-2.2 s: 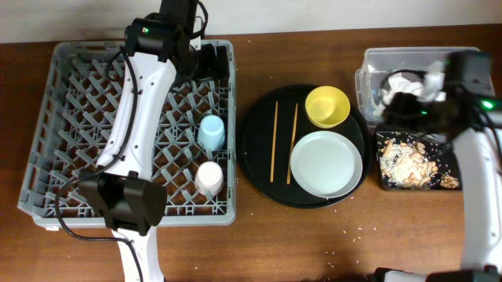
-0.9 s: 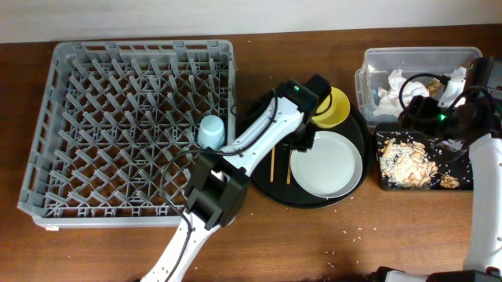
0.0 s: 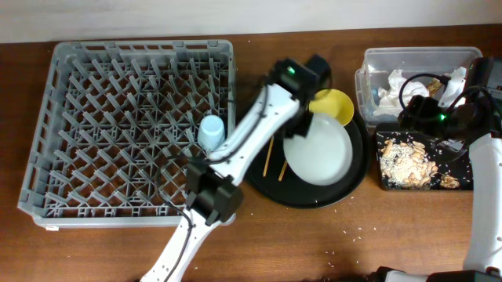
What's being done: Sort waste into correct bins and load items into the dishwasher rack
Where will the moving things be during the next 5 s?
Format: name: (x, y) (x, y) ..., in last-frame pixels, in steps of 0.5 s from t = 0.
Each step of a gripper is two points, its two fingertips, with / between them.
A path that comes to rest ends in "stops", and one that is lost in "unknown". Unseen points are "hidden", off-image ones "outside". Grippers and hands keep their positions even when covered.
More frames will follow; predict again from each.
pale grey plate: (318, 150) (249, 68) (184, 40) (173, 49) (174, 50) (170, 42) (167, 36) (168, 43) (172, 61) (173, 72) (173, 72)
robot's left gripper: (286, 131)/(286, 131) (202, 44)/(202, 44) (152, 48)/(152, 48) (143, 61)/(143, 61) (146, 75)/(146, 75) (137, 53)/(137, 53) (158, 69)/(158, 69) (155, 76)/(155, 76) (151, 98)/(165, 84) (145, 86)/(171, 75) (238, 61)/(270, 60)

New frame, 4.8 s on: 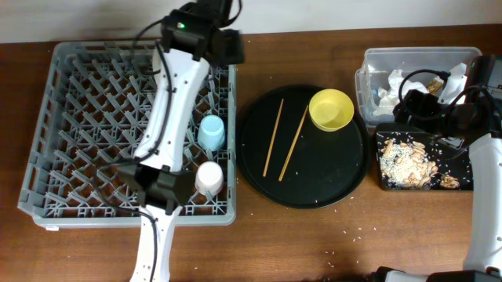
yellow bowl: (331, 110) (331, 110) (331, 110) (331, 110) (331, 110) (333, 112) (262, 70) (182, 18) (186, 40) (189, 49) (192, 59)
wooden chopstick: (293, 143) (293, 143) (293, 143) (293, 143) (293, 143) (293, 143) (286, 142) (278, 139) stops
robot's left gripper: (201, 56)/(235, 52) (262, 72)/(292, 74) (269, 76)/(297, 77) (305, 90)/(324, 92) (310, 102)/(320, 103) (316, 105)/(316, 105) (251, 59)/(251, 59) (170, 24)/(170, 24) (181, 41)/(181, 41) (180, 51)/(180, 51) (182, 54)/(182, 54)
robot's right gripper: (394, 110)/(429, 126) (373, 101)/(405, 113) (348, 100)/(380, 109) (357, 102)/(392, 114) stops

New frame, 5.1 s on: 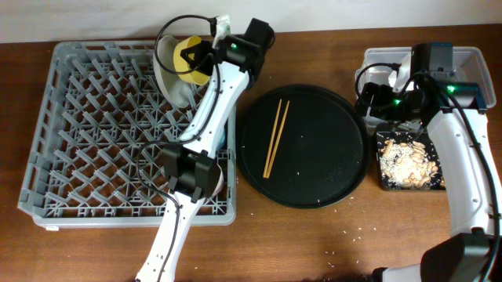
yellow bowl: (193, 60) (200, 70) (207, 80) (213, 89) stops
wooden chopstick: (272, 139) (272, 139) (272, 139) (272, 139) (272, 139) (272, 139) (270, 137) (267, 134) (264, 131) (214, 137) (179, 144)
robot's left gripper: (183, 54)/(183, 54) (186, 56)/(186, 56) (196, 52)/(207, 60) (206, 50)/(236, 63) (245, 81)/(277, 94) (273, 114)/(292, 123) (267, 116)/(282, 121) (267, 123)/(275, 126) (271, 121)/(271, 121) (257, 83)/(257, 83) (181, 123)/(181, 123)

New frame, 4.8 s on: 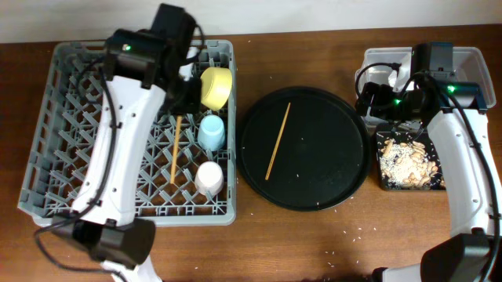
wooden chopstick: (177, 142) (182, 146) (187, 151) stops
wooden chopstick: (278, 141) (278, 141) (278, 141) (278, 141) (278, 141) (278, 141) (279, 137) (244, 134) (186, 133) (179, 145) (180, 150)
robot's left gripper: (183, 108)/(183, 108) (173, 133)/(174, 133) (207, 125)/(223, 128) (258, 134)/(274, 140) (266, 143)/(285, 151) (267, 147)/(279, 154) (281, 154)/(281, 154) (226, 105)/(226, 105) (175, 132)/(175, 132) (169, 154)/(180, 155) (163, 115)/(183, 115)

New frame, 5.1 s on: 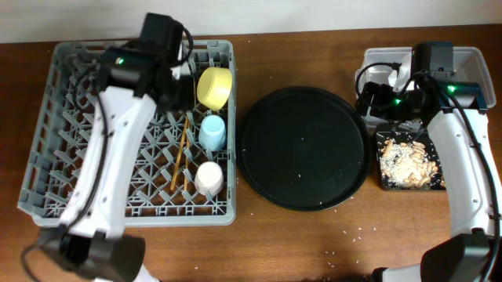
robot's left gripper: (166, 99)/(187, 98) (164, 76)/(209, 73) (164, 77)/(209, 74) (165, 77)/(210, 74) (165, 77)/(210, 74) (165, 77)/(210, 74) (163, 78)/(208, 75) (115, 88)/(163, 87) (99, 162)/(145, 156) (112, 181)/(157, 177) (114, 183)/(159, 179)
robot's right gripper: (357, 104)/(393, 116) (357, 104)/(393, 116) (361, 101)/(406, 106) (350, 162)/(392, 156) (343, 172)/(382, 166) stops

